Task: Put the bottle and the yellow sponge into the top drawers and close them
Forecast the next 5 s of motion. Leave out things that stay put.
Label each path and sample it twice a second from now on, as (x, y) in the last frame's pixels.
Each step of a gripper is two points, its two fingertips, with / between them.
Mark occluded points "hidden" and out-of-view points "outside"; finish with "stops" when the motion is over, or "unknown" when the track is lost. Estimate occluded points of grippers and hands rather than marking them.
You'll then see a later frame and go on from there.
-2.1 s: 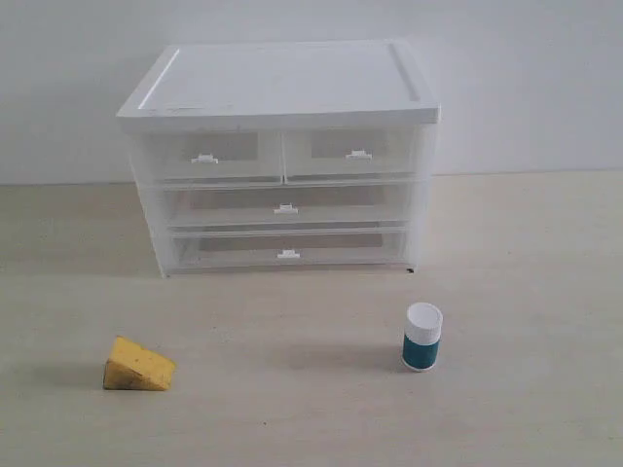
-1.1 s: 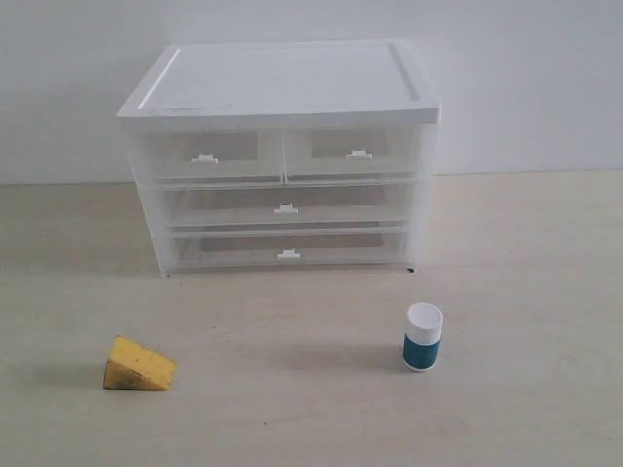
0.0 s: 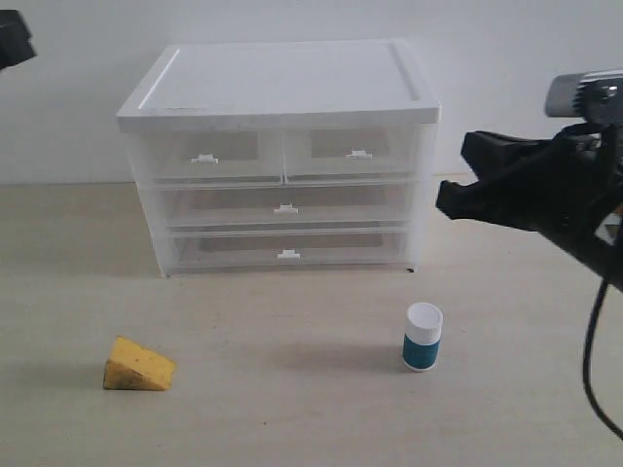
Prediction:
robot's left gripper: (13, 25)/(17, 24) (197, 101)/(201, 102) (216, 66)/(219, 67) (224, 93)/(227, 94) stops
robot's right gripper: (470, 140)/(470, 140) (392, 176)/(392, 176) (367, 140)/(368, 171) (350, 143)/(350, 175) (372, 139)/(370, 171) (370, 140)/(367, 169) (351, 150)/(351, 152) (365, 154)/(365, 154) (361, 158)/(361, 162) (360, 134)/(360, 172) (363, 138)/(365, 175)

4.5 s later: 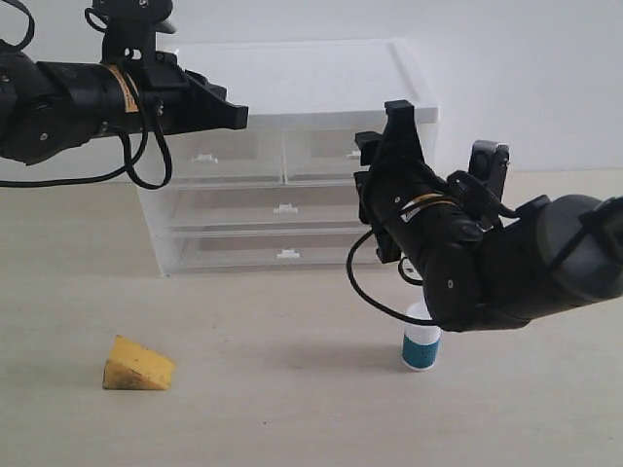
small clear plastic drawer: (349, 148) (349, 148) (349, 148) (350, 148) (352, 151) (358, 164) (364, 176) (361, 191) (357, 200) stops
robot's right gripper: (360, 134)/(360, 172) (363, 138)/(365, 175) (354, 127)/(358, 163) (359, 151)/(359, 153) (359, 157)/(359, 158) (367, 177)/(367, 178) (364, 203)/(364, 205) (360, 224)/(361, 226) (360, 246)/(360, 247) (337, 227)/(364, 288) (267, 322)/(331, 354)

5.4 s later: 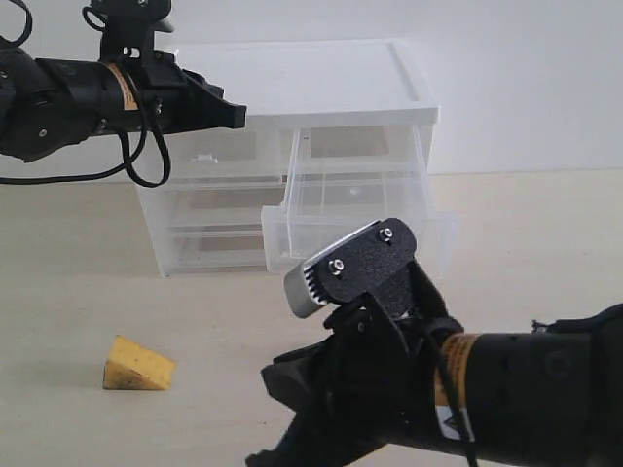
white bottle with teal label: hidden (422, 337) (422, 337) (422, 337) (420, 336) (405, 330) (398, 333) (377, 348) (362, 273) (354, 160) (335, 152)
robot's right gripper: (269, 378)/(273, 375) (416, 252)/(416, 252) (436, 346)/(495, 313) (399, 362)/(458, 334) (380, 350)/(436, 326) (392, 332)/(420, 323) (390, 342)/(418, 331) (366, 362)/(396, 342) (350, 300)/(385, 275) (355, 141)/(393, 140) (315, 134)/(344, 156)

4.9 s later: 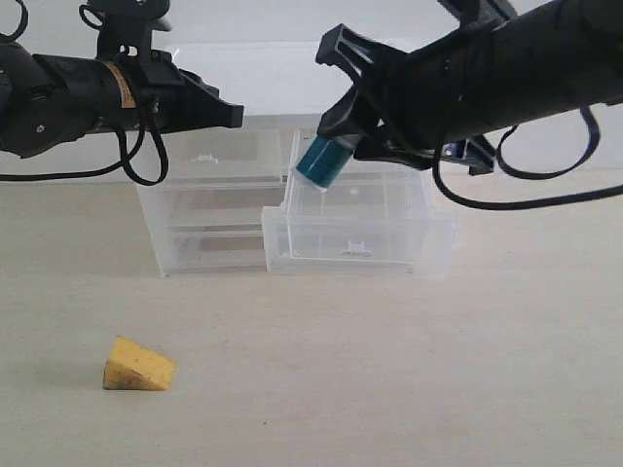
white bottle with teal label: (331, 153) (350, 151) (342, 217) (342, 219) (342, 220) (354, 214) (381, 228) (387, 232) (391, 225) hidden hidden
small clear plastic drawer: (357, 203) (357, 203) (359, 204) (359, 204) (359, 204) (359, 204) (359, 204) (359, 204) (362, 200) (363, 185) (359, 169)
robot's right gripper: (321, 128)/(351, 147) (342, 124)/(368, 151) (343, 127)/(396, 171) (365, 187)/(365, 187) (322, 203)/(322, 203) (324, 201)/(324, 201) (346, 156)/(346, 156) (364, 268)/(365, 268) (389, 246)/(390, 246) (383, 215)/(383, 215) (370, 159)/(370, 159)

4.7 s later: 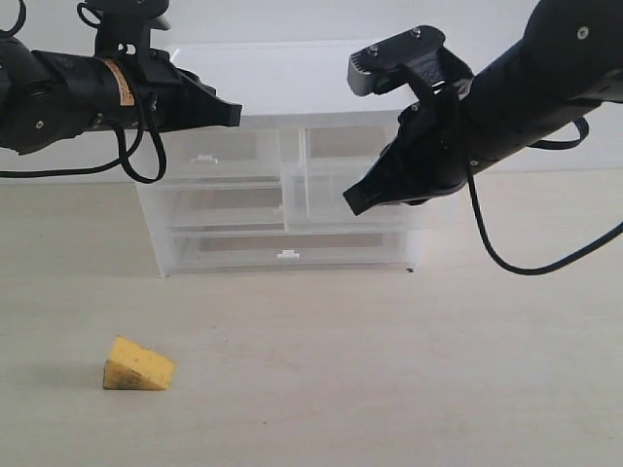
small clear plastic drawer: (362, 177) (357, 164) (353, 154) (353, 154) (350, 149) stops
robot's left gripper: (211, 102)/(214, 103) (211, 102)/(214, 103) (210, 103)/(213, 103) (206, 103)/(210, 104) (206, 103)/(209, 104) (195, 101)/(199, 101) (116, 87)/(120, 88) (180, 152)/(183, 153) (158, 175)/(161, 177) (190, 163)/(192, 166) (207, 165)/(211, 208)
robot's right gripper: (377, 194)/(377, 194) (363, 161)/(363, 161) (365, 147)/(365, 147) (341, 174)/(341, 174) (330, 134)/(330, 134) (333, 137)/(333, 137) (356, 99)/(356, 99) (353, 73)/(353, 73) (358, 68)/(358, 68) (338, 86)/(338, 86) (338, 83)/(338, 83)

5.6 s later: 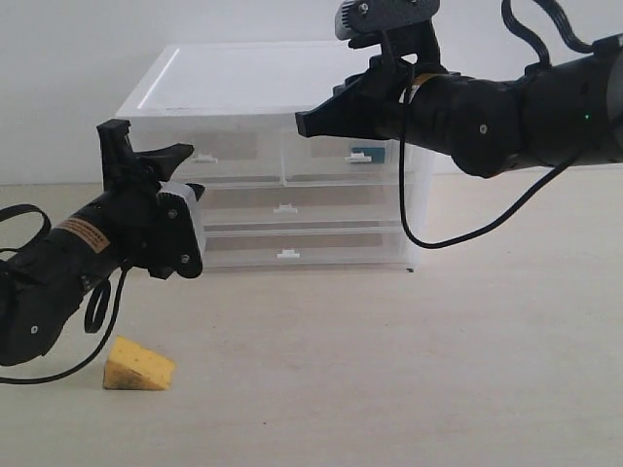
small clear plastic drawer: (211, 152) (211, 152) (211, 152) (206, 163) (202, 174) (197, 185) (193, 194) (189, 198) (185, 200) stops
robot's left gripper: (191, 145)/(201, 184) (198, 144)/(206, 182) (211, 153)/(213, 158) (216, 166)/(218, 171) (213, 194)/(215, 199) (201, 215)/(203, 221) (194, 228)/(196, 234) (200, 236)/(209, 261) (178, 224)/(204, 281) (174, 246)/(209, 330) (118, 229)/(124, 235)
robot's right gripper: (337, 94)/(337, 94) (336, 95)/(336, 95) (336, 97)/(336, 97) (336, 101)/(336, 101) (336, 101)/(336, 101) (336, 103)/(336, 103) (337, 104)/(337, 104) (337, 106)/(337, 106) stops

